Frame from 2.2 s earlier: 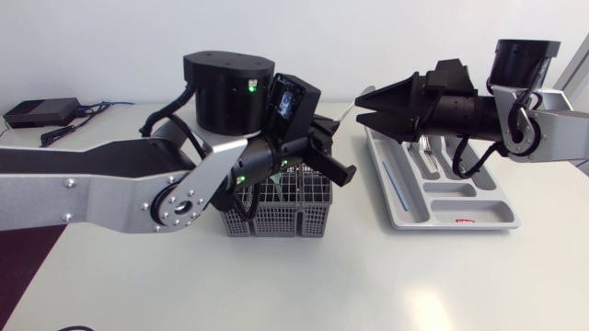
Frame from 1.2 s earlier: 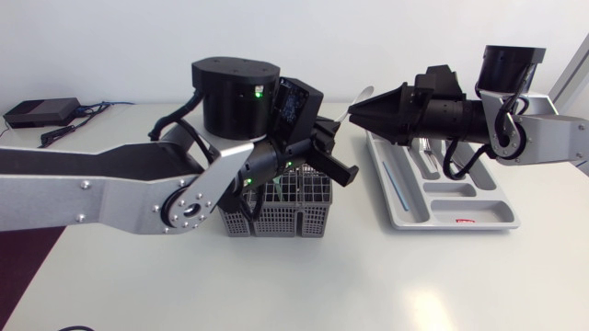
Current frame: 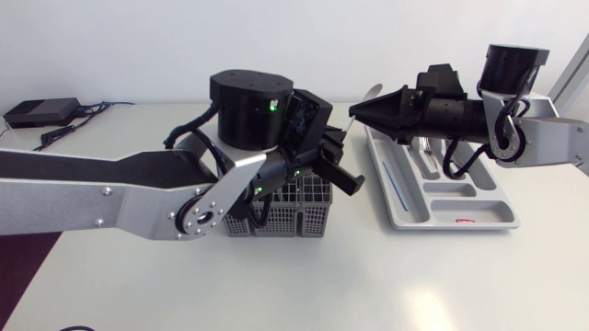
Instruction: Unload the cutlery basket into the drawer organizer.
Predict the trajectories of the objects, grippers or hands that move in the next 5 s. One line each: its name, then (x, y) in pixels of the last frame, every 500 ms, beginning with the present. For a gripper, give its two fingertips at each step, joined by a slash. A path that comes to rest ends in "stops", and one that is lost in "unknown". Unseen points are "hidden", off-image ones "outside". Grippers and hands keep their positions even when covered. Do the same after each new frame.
white plastic spoon: (360, 109) (363, 115) (377, 126) (407, 146) (438, 165) (449, 183) (456, 200) (463, 218) stops
robot's left gripper: (341, 140)/(348, 144) (329, 132)/(366, 158) (297, 117)/(337, 148) (282, 133)/(317, 169) (267, 137)/(299, 176) (260, 144)/(288, 186) (258, 151)/(284, 194) (256, 157)/(281, 200) (258, 162)/(281, 206) (258, 171)/(277, 218) (272, 168)/(279, 217)
robot's right gripper: (348, 109)/(348, 111) (350, 107)/(350, 109) (365, 123)/(366, 124) (389, 140)/(389, 141) (425, 169)/(426, 168) (457, 193)/(457, 191) (460, 215)/(460, 213) (460, 224)/(457, 207) (464, 207)/(463, 175) (441, 213)/(445, 175) (408, 217)/(418, 176)

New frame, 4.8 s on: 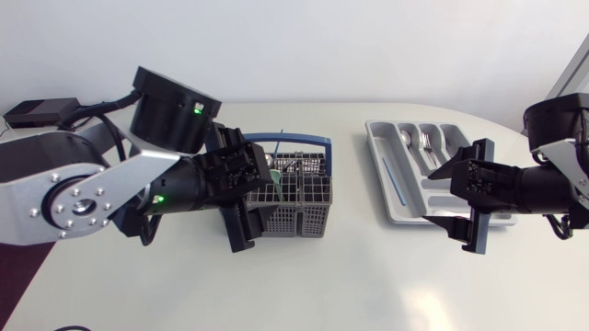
mint green plastic spoon: (278, 188) (278, 188) (278, 188) (278, 188) (277, 181) (275, 163) (274, 155) (275, 157) (275, 160) (277, 167) hidden
robot's left gripper: (264, 168)/(276, 218) (281, 169)/(283, 214) (276, 170)/(276, 198) (275, 180)/(275, 188) (273, 172)/(273, 176) (266, 149)/(266, 153) (261, 136)/(262, 141) (270, 153)/(271, 158) (271, 154)/(272, 158) (271, 165)/(273, 169) (271, 167)/(273, 170)
robot's right gripper: (421, 221)/(428, 180) (387, 220)/(401, 179) (371, 231)/(386, 189) (356, 230)/(372, 186) (351, 230)/(369, 186) (346, 220)/(369, 175) (343, 212)/(368, 166) (342, 213)/(367, 167) (324, 223)/(343, 186) (316, 194)/(320, 188) (308, 185)/(308, 184)

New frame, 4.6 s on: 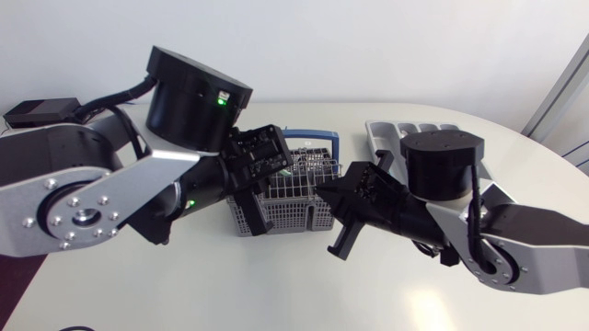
mint green plastic spoon: (277, 168) hidden hidden hidden hidden hidden hidden hidden hidden hidden (301, 170)
robot's left gripper: (271, 165)/(273, 169) (271, 166)/(273, 170) (272, 166)/(274, 170) (273, 167)/(275, 171) (271, 168)/(273, 172) (271, 169)/(273, 173) (271, 167)/(274, 171) (281, 142)/(284, 146) (274, 136)/(277, 140) (262, 127)/(266, 130) (285, 150)/(289, 152)
robot's right gripper: (314, 192)/(316, 189) (306, 182)/(307, 182) (302, 190)/(302, 190) (300, 187)/(300, 187) (300, 182)/(300, 182) (300, 172)/(300, 172) (298, 177)/(298, 177) (297, 177)/(297, 177) (299, 174)/(299, 174) (317, 160)/(328, 145) (298, 180)/(317, 152)

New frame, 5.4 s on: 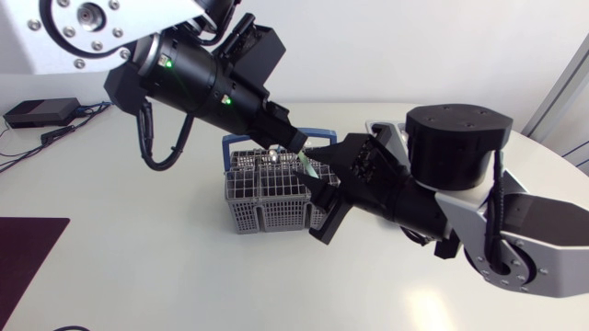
mint green plastic spoon: (306, 163) (308, 165) (316, 168) (354, 183) (415, 213) (447, 209) (456, 209) stops
robot's left gripper: (291, 146)/(294, 148) (290, 148)/(293, 151) (272, 134)/(296, 148) (247, 141)/(275, 167) (249, 160)/(272, 191) (249, 160)/(272, 192) (249, 160)/(272, 192) (249, 159)/(272, 193) (246, 178)/(258, 195) (248, 195)/(252, 200) (235, 181)/(240, 187)
robot's right gripper: (293, 174)/(306, 155) (295, 161)/(299, 156) (294, 169)/(295, 167) (350, 174)/(351, 171) (410, 218)/(411, 216) (440, 210)/(440, 208) (450, 211)/(450, 209) (451, 197)/(452, 173) (363, 175)/(364, 169) (322, 184)/(322, 184) (352, 155)/(352, 155)

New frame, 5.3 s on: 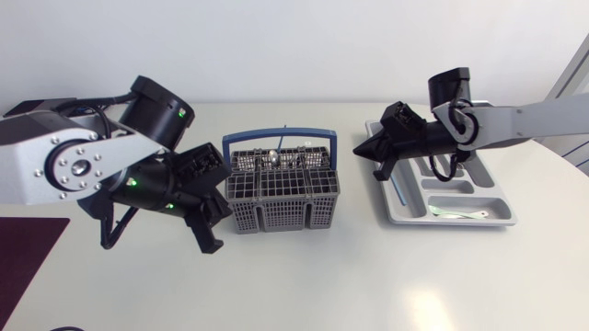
thin blue stick: (278, 152) (278, 152) (282, 153) (295, 165) (308, 179) (313, 187) (312, 188) (312, 190) (302, 189) (284, 184) (283, 180)
robot's left gripper: (226, 211)/(231, 222) (233, 232)/(238, 246) (234, 222)/(237, 228) (228, 189)/(231, 194) (244, 168)/(247, 171) (218, 167)/(221, 171) (233, 236)/(235, 243) (243, 239)/(244, 245) (234, 208)/(236, 213) (232, 169)/(235, 173) (235, 170)/(238, 173)
robot's right gripper: (354, 153)/(354, 153) (322, 138)/(322, 138) (316, 157)/(316, 157) (327, 192)/(327, 192) (310, 229)/(310, 229) (353, 188)/(353, 188) (350, 156)/(350, 156) (327, 154)/(327, 154) (334, 169)/(334, 169) (328, 187)/(328, 187) (332, 183)/(332, 183)

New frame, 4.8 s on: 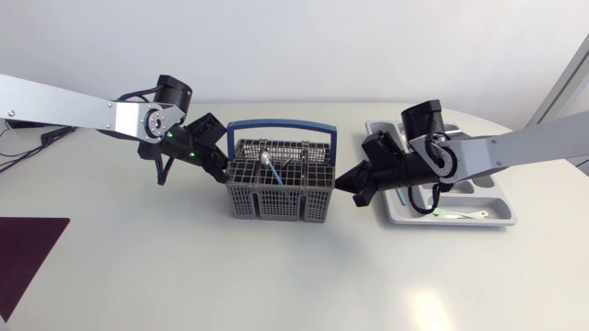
thin blue stick: (279, 181) (288, 179) (287, 179) (286, 178) (284, 177) (284, 177) (284, 177) (284, 177) (284, 177) (283, 172) (280, 156)
robot's left gripper: (234, 169)/(237, 173) (238, 171)/(240, 175) (237, 172)/(240, 176) (222, 172)/(225, 176) (197, 169)/(204, 177) (190, 172)/(210, 199) (188, 175)/(209, 205) (187, 176)/(209, 206) (188, 175)/(210, 206) (187, 173)/(209, 204) (186, 169)/(208, 201)
robot's right gripper: (329, 186)/(329, 186) (336, 178)/(336, 178) (337, 181)/(337, 181) (347, 179)/(347, 179) (361, 178)/(363, 175) (314, 210)/(326, 185) (292, 199)/(305, 173) (281, 183)/(290, 166) (277, 175)/(279, 171) (276, 168)/(277, 168) (269, 140)/(269, 139)

